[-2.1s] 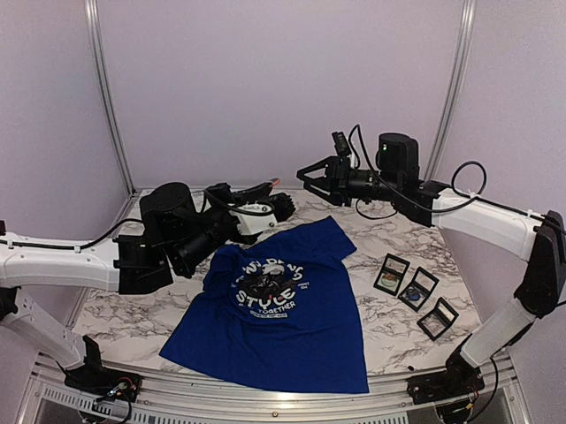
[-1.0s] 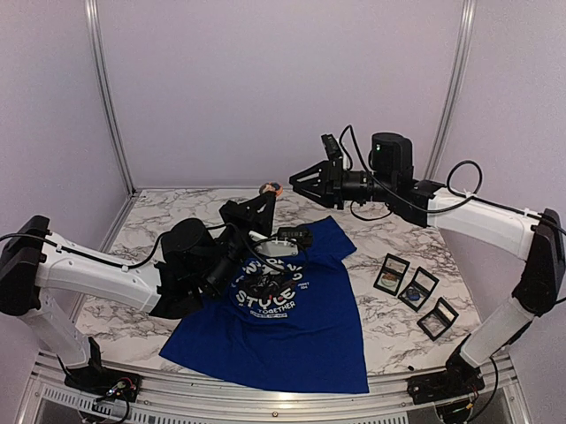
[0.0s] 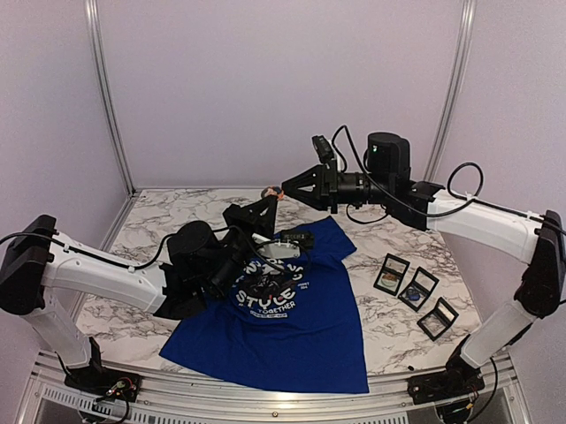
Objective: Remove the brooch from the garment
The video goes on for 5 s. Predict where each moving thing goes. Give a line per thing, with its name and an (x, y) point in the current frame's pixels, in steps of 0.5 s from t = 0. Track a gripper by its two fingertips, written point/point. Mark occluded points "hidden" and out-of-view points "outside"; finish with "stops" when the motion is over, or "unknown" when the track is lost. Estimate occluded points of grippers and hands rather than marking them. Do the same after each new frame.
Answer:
round orange patterned brooch: (272, 193) (272, 193) (271, 193) (271, 191) (288, 198) (300, 189) (300, 189) (301, 187) (300, 189) (310, 199) (346, 235)
robot's left gripper: (275, 199)/(275, 199) (274, 198)/(274, 199) (275, 199)/(275, 199) (269, 188)/(275, 207) (260, 166)/(283, 197) (257, 173)/(273, 176) (283, 188)/(286, 182) (289, 190)/(290, 185) (294, 191)/(294, 188) (297, 191)/(297, 191) (338, 235)/(338, 234)
robot's right gripper: (282, 187)/(283, 191) (281, 191)/(282, 193) (279, 194)/(280, 196) (280, 191)/(280, 191) (298, 198)/(298, 198) (309, 191)/(309, 191) (309, 190)/(309, 190) (309, 190)/(309, 190) (307, 191)/(307, 191) (311, 192)/(314, 198) (346, 160)/(362, 168)

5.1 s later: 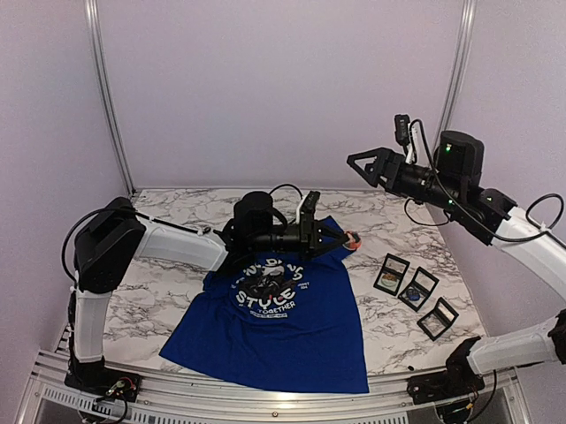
round orange patterned brooch: (352, 240) (405, 275) (420, 300) (425, 308) (425, 320) (411, 328) (406, 325) (402, 322) (406, 316) (405, 315) (404, 312)
black hinged display case: (438, 319) (438, 319) (438, 319) (438, 319) (438, 319) (438, 319) (433, 319) (425, 320) (423, 320) (405, 324) (405, 324)
robot's left gripper: (346, 240)/(346, 240) (399, 276)/(399, 276) (415, 300)/(415, 300) (422, 304)/(422, 304) (422, 317)/(423, 317) (406, 329)/(407, 329) (400, 327)/(400, 327) (397, 321)/(397, 321) (401, 315)/(401, 315) stops
robot's right gripper: (349, 159)/(366, 168) (399, 191)/(429, 206) (450, 235)/(477, 259) (463, 266)/(485, 291) (448, 286)/(468, 311) (443, 288)/(460, 315) (438, 283)/(449, 313) (426, 283)/(434, 315) (427, 285)/(434, 317) (410, 283)/(418, 317) (436, 253)/(452, 285)

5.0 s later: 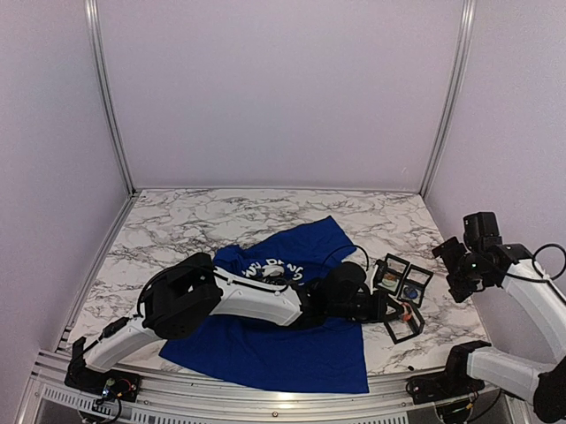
round orange patterned brooch: (404, 312) (401, 315) (399, 318) (400, 324) stops
robot's left gripper: (400, 311)/(400, 311) (397, 314)/(398, 314) (396, 318)/(396, 318) (397, 325)/(399, 324) (395, 325)/(403, 323) (392, 326)/(402, 325) (393, 324)/(404, 324) (395, 324)/(406, 325) (394, 317)/(405, 318) (386, 284)/(400, 283) (343, 237)/(357, 234)
robot's right gripper: (435, 255)/(450, 288) (445, 222)/(466, 251) (444, 217)/(466, 245) (444, 215)/(465, 243) (443, 215)/(465, 242) (443, 217)/(464, 244) (442, 219)/(464, 245) (442, 219)/(464, 245) (441, 220)/(464, 245) (426, 226)/(453, 244) (392, 209)/(423, 219)

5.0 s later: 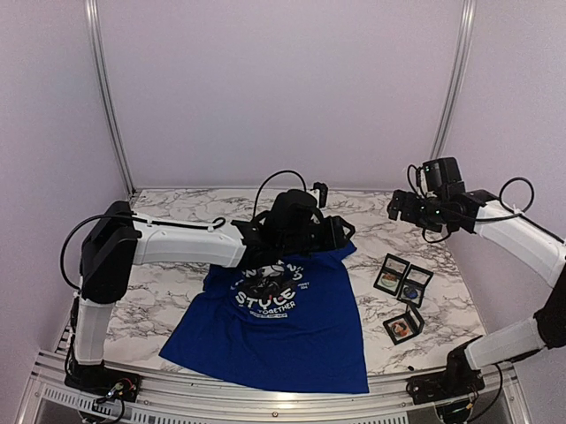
blue panda T-shirt: (279, 314) (279, 314) (279, 314) (279, 314) (280, 313) (282, 311) (282, 311) (283, 311) (283, 310) (280, 306) (279, 300)
robot's left gripper: (337, 232)/(352, 230) (253, 216)/(268, 211) (216, 226)/(231, 220) (207, 243)/(222, 239) (219, 251)/(232, 247) (224, 269)/(235, 266) (203, 259)/(213, 255) (208, 273)/(218, 271) (214, 270)/(222, 270) (202, 246)/(202, 246) (205, 213)/(205, 213)
robot's right gripper: (388, 208)/(419, 217) (324, 208)/(355, 206) (291, 235)/(318, 225) (271, 243)/(295, 231) (298, 237)/(303, 235) (318, 231)/(318, 231) (324, 229)/(325, 229) (324, 229)/(325, 229) (324, 229)/(325, 229) (327, 228)/(327, 228) (336, 225)/(336, 225)

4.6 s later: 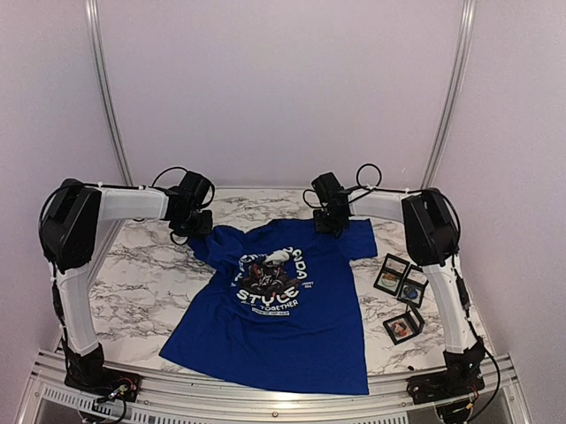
blue panda T-shirt: (279, 304) (279, 298) (279, 294) (279, 292) (279, 292) (278, 292) (277, 291) stops
robot's left gripper: (201, 230)/(201, 230) (209, 208)/(209, 208) (214, 194)/(218, 193) (198, 199)/(212, 196) (210, 205)/(221, 197) (205, 221)/(216, 210) (189, 225)/(199, 213) (186, 222)/(196, 210) (188, 218)/(199, 206) (188, 200)/(200, 188) (199, 191)/(214, 179)
robot's right gripper: (329, 227)/(329, 227) (341, 225)/(341, 225) (351, 223)/(351, 223) (353, 223)/(353, 223) (354, 223)/(354, 223) (354, 223)/(354, 223) (353, 223)/(354, 223) (339, 209)/(357, 213) (308, 213)/(321, 214) (297, 219)/(309, 220) (296, 213)/(314, 216)

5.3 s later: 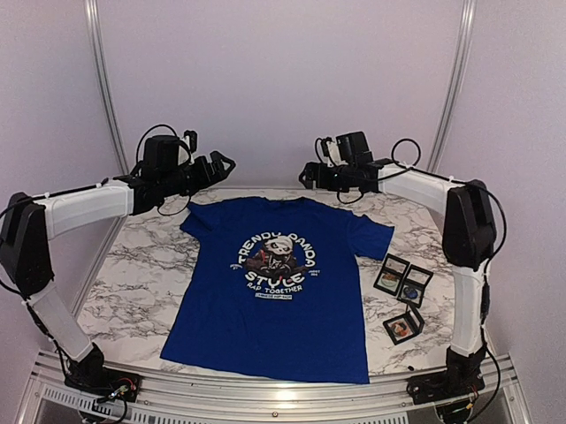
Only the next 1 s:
robot's left gripper: (209, 177)/(233, 164) (201, 167)/(228, 160) (184, 162)/(212, 154)
robot's right gripper: (300, 180)/(325, 183) (332, 163)/(361, 167) (339, 156)/(368, 161)

